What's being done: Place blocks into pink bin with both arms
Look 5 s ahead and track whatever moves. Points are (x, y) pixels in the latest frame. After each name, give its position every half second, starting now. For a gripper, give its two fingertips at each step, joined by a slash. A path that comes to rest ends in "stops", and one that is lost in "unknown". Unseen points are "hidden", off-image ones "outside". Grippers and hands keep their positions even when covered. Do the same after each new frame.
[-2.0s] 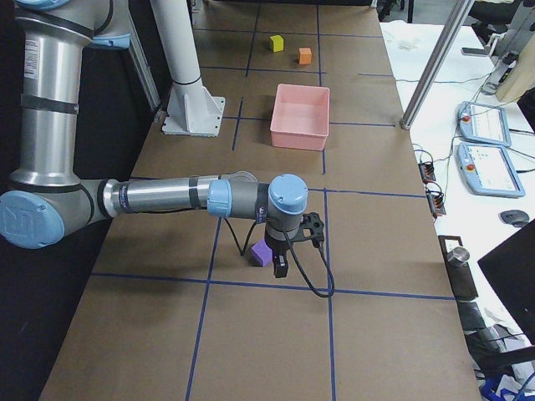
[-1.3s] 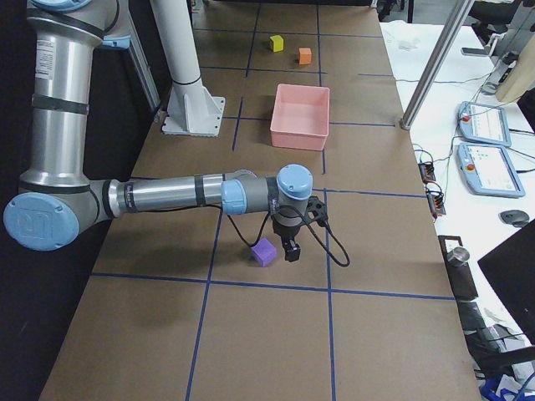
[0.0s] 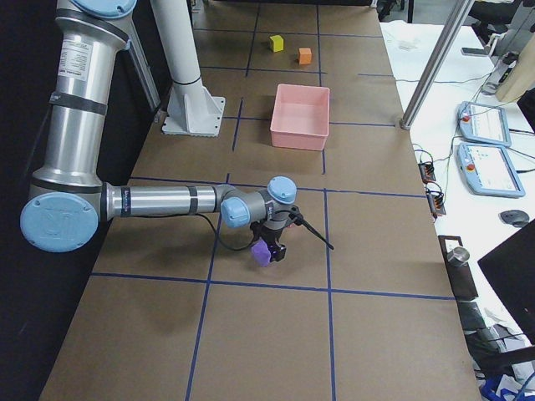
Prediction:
purple block: (262, 253) (268, 239) (274, 225) (281, 199) (288, 149) (288, 132) (283, 133) (283, 133) (283, 133) hidden hidden
robot's left gripper: outside outside outside outside outside outside outside outside outside/(301, 5) (301, 13)/(300, 19) (299, 32)/(301, 39)
robot's right gripper: (256, 241)/(271, 260) (257, 247)/(269, 261) (260, 234)/(269, 246) (279, 193)/(286, 206) (290, 142)/(292, 154) (288, 107)/(285, 117) (293, 94)/(286, 107) (302, 96)/(296, 110) (315, 118)/(316, 135) (320, 158)/(330, 177) (310, 204)/(327, 226)

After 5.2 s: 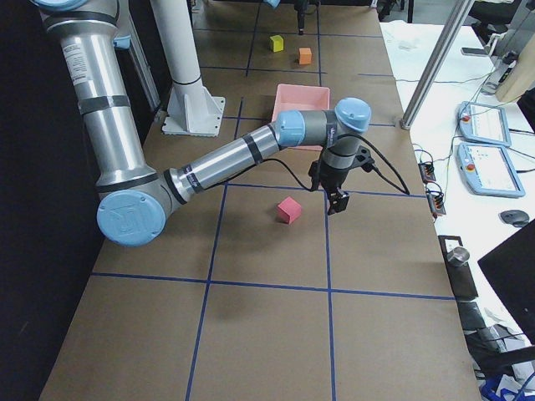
orange block: (305, 56) (305, 56) (306, 56) (306, 57) (305, 64) (299, 86) (293, 107) (291, 115) stops
robot's left gripper: (300, 37)/(301, 44) (301, 46)/(302, 54) (302, 50)/(303, 58) (303, 54)/(304, 59) (310, 51)/(311, 57) (303, 63)/(305, 69) (292, 86)/(294, 94) (289, 82)/(291, 92) (289, 76)/(289, 86) stops
robot's right gripper: (306, 212)/(323, 235) (303, 218)/(320, 241) (302, 218)/(319, 242) (302, 219)/(319, 243) (299, 221)/(315, 245) (296, 220)/(311, 245) (300, 211)/(313, 236) (299, 199)/(313, 220) (282, 200)/(299, 217) (277, 199)/(295, 214) (277, 202)/(294, 216)

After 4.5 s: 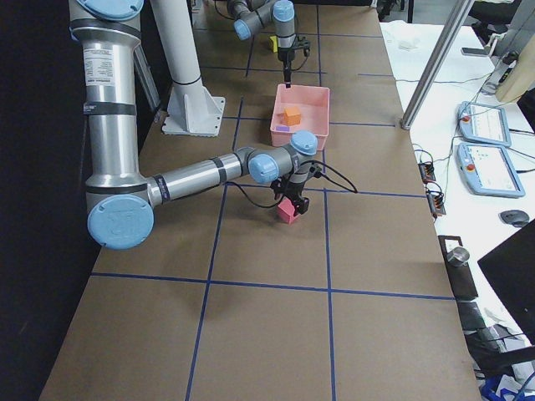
red block: (289, 210) (288, 211) (289, 203) (295, 180) (300, 156) (302, 143) (302, 137) (302, 130) stops
robot's left gripper: (289, 76)/(289, 86) (289, 76)/(289, 86) (289, 76)/(289, 86) (290, 75)/(290, 86) (299, 63)/(296, 73) (308, 38)/(301, 46) (306, 23)/(299, 30) (295, 16)/(287, 24) (287, 15)/(279, 22) (291, 20)/(281, 26) (289, 24)/(277, 29)
robot's right gripper: (277, 199)/(295, 214) (277, 202)/(294, 216) (277, 203)/(292, 217) (282, 196)/(292, 206) (294, 162)/(300, 174) (300, 120)/(302, 131) (301, 100)/(300, 111) (303, 93)/(300, 108) (303, 99)/(302, 114) (302, 107)/(302, 122) (301, 109)/(302, 125)

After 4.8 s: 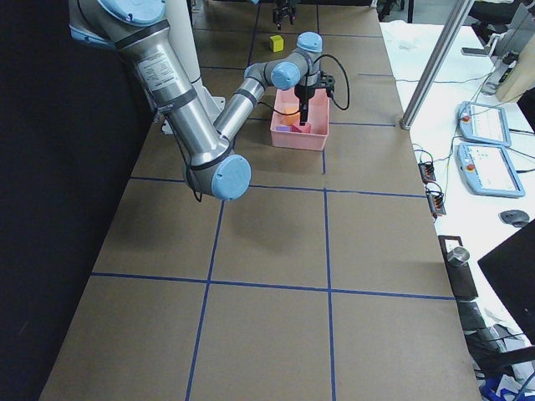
yellow block: (277, 43) (277, 43) (277, 43) (276, 44) (276, 44) (283, 38) (295, 42) (301, 61) (307, 81) (308, 101) (308, 107)
robot's left gripper: (290, 23)/(279, 28) (285, 29)/(273, 33) (283, 33)/(271, 37) (282, 39)/(270, 43) (280, 43)/(271, 45) (285, 39)/(278, 41) (300, 35)/(294, 38) (302, 57)/(298, 63) (308, 79)/(306, 86) (311, 75)/(308, 87) (311, 63)/(308, 74)
robot's right gripper: (301, 109)/(302, 125) (301, 110)/(302, 126) (301, 111)/(302, 127) (301, 112)/(301, 128) (301, 112)/(302, 128) (304, 114)/(306, 130) (310, 133)/(316, 150) (310, 167)/(322, 186) (295, 203)/(310, 224) (281, 223)/(294, 248) (265, 240)/(273, 267)

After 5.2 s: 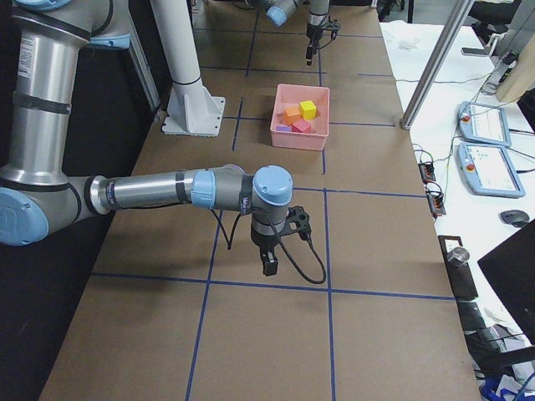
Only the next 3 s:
robot's left gripper: (313, 54)/(309, 65) (320, 17)/(314, 26) outside outside outside stops

